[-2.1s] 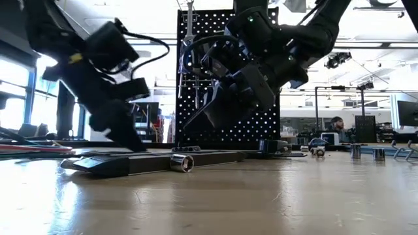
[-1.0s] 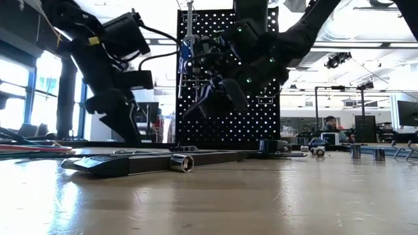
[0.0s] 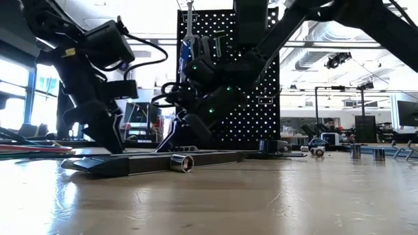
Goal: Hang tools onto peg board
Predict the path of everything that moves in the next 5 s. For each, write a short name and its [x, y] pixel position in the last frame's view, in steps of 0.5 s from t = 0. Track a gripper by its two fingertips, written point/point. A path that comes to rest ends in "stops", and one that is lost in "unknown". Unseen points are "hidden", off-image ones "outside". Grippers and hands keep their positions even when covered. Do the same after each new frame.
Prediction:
silver combination wrench: [150, 153] [156, 153] [160, 153] [161, 153] [161, 153] [165, 149] [168, 145] [171, 141] [173, 138] [173, 136] [169, 132]
robot's left gripper: [123, 154]/[120, 156] [138, 143]/[138, 143] [139, 140]/[137, 141] [145, 138]/[141, 141] [147, 157]/[144, 161] [142, 161]/[142, 161] [148, 149]/[148, 149] [150, 146]/[150, 146] [158, 138]/[158, 138] [158, 134]/[158, 134] [160, 108]/[159, 109]
robot's right gripper: [161, 167]/[160, 164] [167, 169]/[167, 168] [167, 156]/[167, 156] [167, 153]/[167, 153] [166, 132]/[166, 132] [181, 140]/[181, 140] [183, 142]/[180, 139] [179, 143]/[177, 139] [178, 147]/[177, 145] [179, 148]/[179, 148] [176, 146]/[176, 146]

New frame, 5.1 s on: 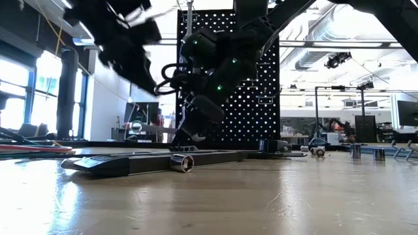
silver combination wrench: [168, 131] [158, 62] hidden hidden hidden hidden hidden [159, 1] [169, 22] [173, 19] [172, 19]
robot's left gripper: [159, 96]/[157, 96] [136, 27]/[134, 24] outside outside outside outside outside outside [177, 16]/[177, 16] stops
robot's right gripper: [174, 144]/[174, 143] [157, 81]/[157, 81] outside outside outside outside outside [181, 3]/[184, 7] [192, 9]/[194, 14] [195, 13]/[197, 17] [196, 14]/[197, 18]

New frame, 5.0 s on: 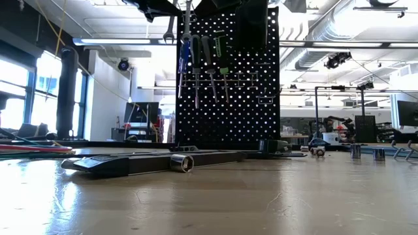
silver combination wrench: [172, 19] [171, 16] [171, 19] [174, 25] [177, 27] stops
robot's left gripper: [179, 14]/[179, 14] [179, 10]/[179, 10] [176, 15]/[176, 15] [181, 25]/[181, 25] [176, 36]/[177, 33] [153, 38]/[154, 32] [134, 60]/[134, 53] [136, 84]/[133, 74] [131, 90]/[120, 74] [137, 103]/[126, 86] [143, 109]/[133, 91]
robot's right gripper: [196, 14]/[197, 18] [197, 16]/[198, 20] [197, 16]/[198, 20] [196, 16]/[198, 19] [204, 29]/[206, 31] [238, 62]/[238, 63] [270, 124]/[268, 122] [251, 122]/[246, 124] [221, 87]/[212, 92] [222, 141]/[209, 137] [224, 162]/[210, 155]

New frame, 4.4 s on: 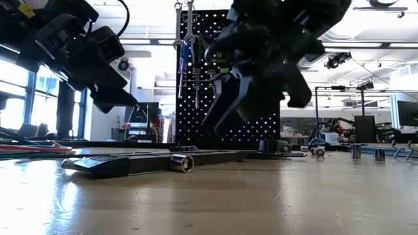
black spirit level: [159, 162] [158, 162] [157, 162] [155, 161] [152, 159] [153, 142] [153, 98] [153, 68] [171, 78] [183, 67] [196, 42]
chrome socket: [182, 163] [180, 164] [177, 164] [171, 164] [163, 163] [157, 160] [153, 158] [143, 159] [127, 160] [108, 161] [79, 162]
robot's left gripper: [135, 102]/[124, 85] [143, 108]/[133, 90] [144, 111]/[134, 94] [145, 110]/[136, 94] [146, 109]/[137, 92] [151, 96]/[140, 76] [174, 84]/[167, 64] [190, 76]/[180, 47] [196, 79]/[194, 74] [202, 70]/[201, 66] [222, 36]/[221, 33]
robot's right gripper: [218, 131]/[206, 127] [224, 163]/[211, 156] [231, 151]/[214, 146] [232, 149]/[211, 145] [232, 175]/[216, 169] [225, 141]/[214, 135] [218, 90]/[207, 85] [210, 63]/[200, 55] [222, 67]/[212, 59] [238, 55]/[229, 45] outside

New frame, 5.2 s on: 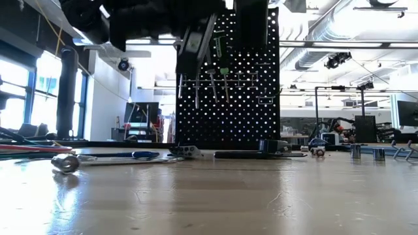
black spirit level: [201, 28] [212, 1] [214, 1] hidden hidden hidden hidden hidden hidden hidden hidden
chrome socket: [65, 163] [27, 166] hidden hidden hidden hidden hidden hidden hidden hidden hidden
robot's left gripper: [225, 7]/[224, 5] outside outside outside outside [63, 7]/outside outside outside outside outside outside

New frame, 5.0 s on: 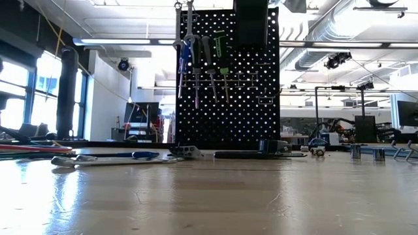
chrome socket: hidden hidden hidden hidden [8, 176] [37, 175] [71, 175] [80, 176] [81, 176] hidden hidden
robot's left gripper: outside outside outside outside outside outside [61, 181]/[28, 178] [92, 185]/[75, 190] [101, 205]/[96, 212] [134, 187]/[134, 193] [171, 147]/[172, 151]
robot's right gripper: outside outside outside outside outside outside [288, 23]/[259, 47] [286, 129]/[244, 133] [290, 147]/[246, 145] [282, 152]/[242, 148] [277, 167]/[242, 160]

